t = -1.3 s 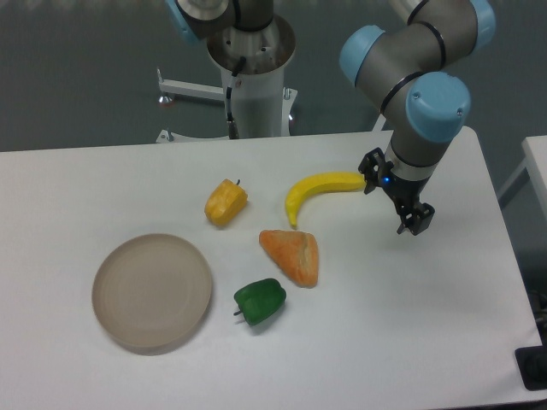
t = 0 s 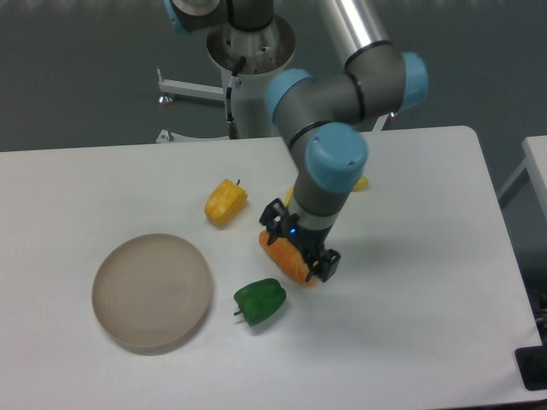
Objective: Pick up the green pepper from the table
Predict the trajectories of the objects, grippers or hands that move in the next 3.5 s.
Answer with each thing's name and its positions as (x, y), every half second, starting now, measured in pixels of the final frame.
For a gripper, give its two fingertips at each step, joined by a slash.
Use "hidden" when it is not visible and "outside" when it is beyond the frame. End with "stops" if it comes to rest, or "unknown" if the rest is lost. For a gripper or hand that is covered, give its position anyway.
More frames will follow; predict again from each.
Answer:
green pepper: (260, 302) (260, 302) (260, 302) (263, 302) (293, 289) (339, 254) (372, 223) (389, 209)
gripper: (308, 277)/(273, 243) (285, 303)/(252, 269) (275, 314)/(245, 280) (270, 317)/(250, 293) (291, 301)/(281, 292) (341, 268)/(331, 259) (379, 225)/(370, 217) (395, 217)/(387, 209)

